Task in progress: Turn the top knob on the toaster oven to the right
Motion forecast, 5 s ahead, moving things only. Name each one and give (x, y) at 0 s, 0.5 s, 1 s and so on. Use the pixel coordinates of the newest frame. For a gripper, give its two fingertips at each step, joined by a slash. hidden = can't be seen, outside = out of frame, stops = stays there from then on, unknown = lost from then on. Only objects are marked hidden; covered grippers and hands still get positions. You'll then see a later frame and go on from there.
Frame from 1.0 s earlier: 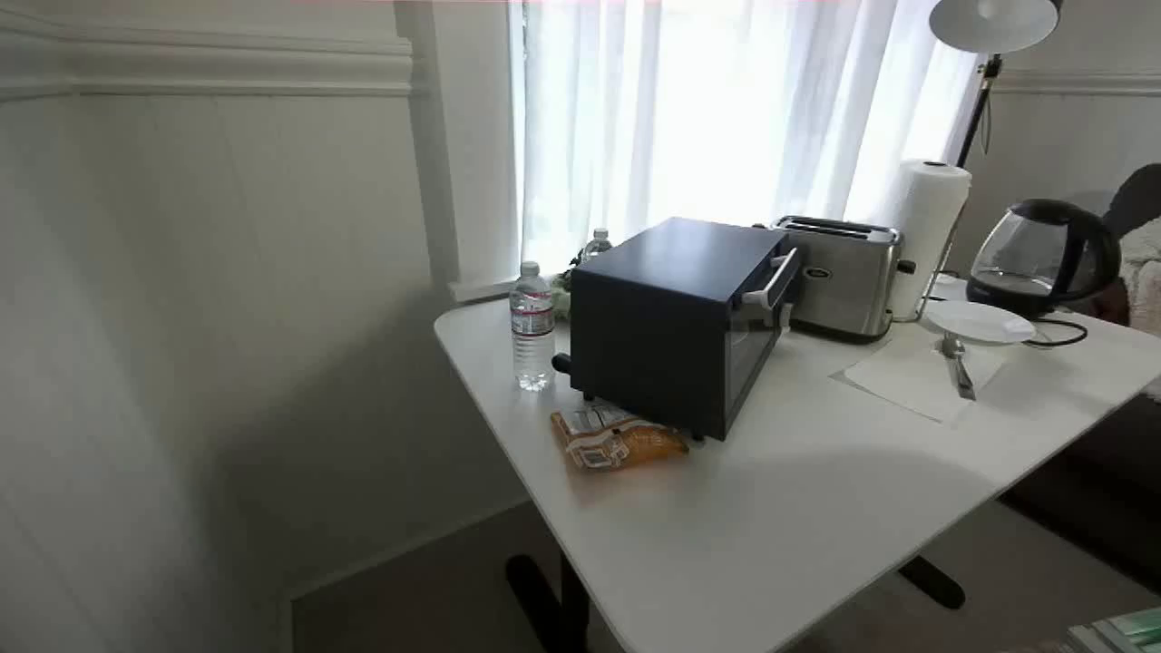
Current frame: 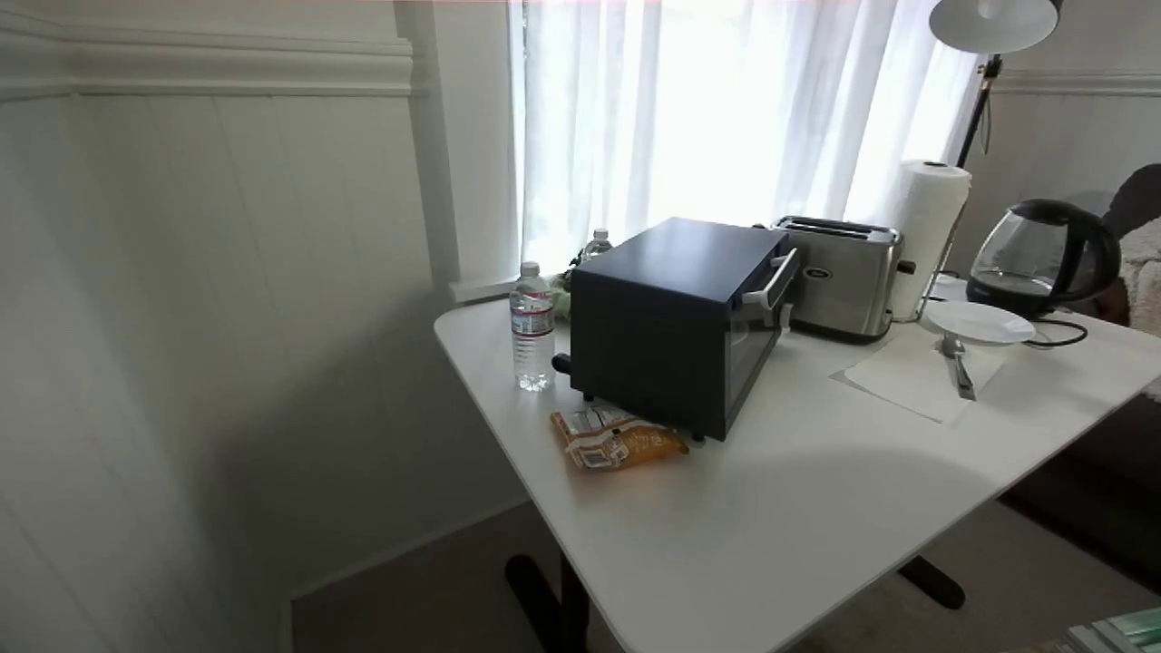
gripper: outside (1094, 195)/(1067, 201) (982, 194)/(953, 200) (960, 196)/(930, 201) (947, 201)/(916, 206) (881, 225)/(859, 229) (828, 237)/(824, 239) (813, 249)/(813, 249) (805, 256)/(805, 256) stops

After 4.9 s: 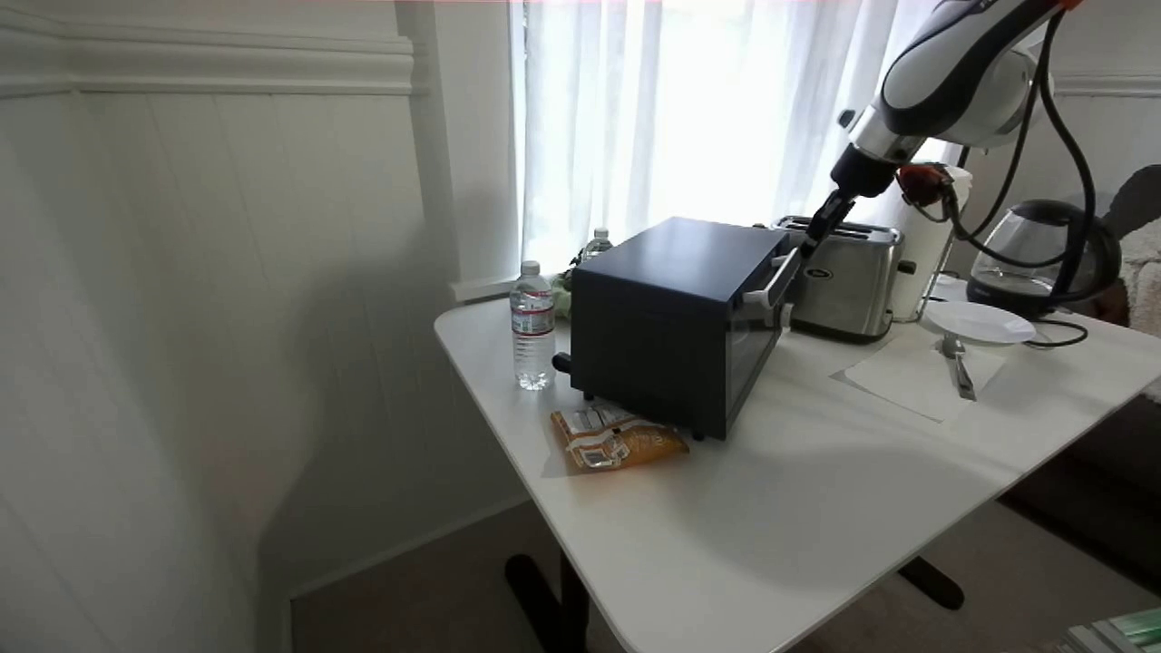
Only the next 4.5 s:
gripper: (804, 254)/(803, 254) (802, 261)/(802, 261) (800, 257)/(800, 257) (799, 252)/(799, 252) (795, 253)/(794, 253) (797, 237)/(797, 237) (877, 225)/(871, 225) (944, 190)/(922, 189) (1007, 179)/(974, 179) unknown

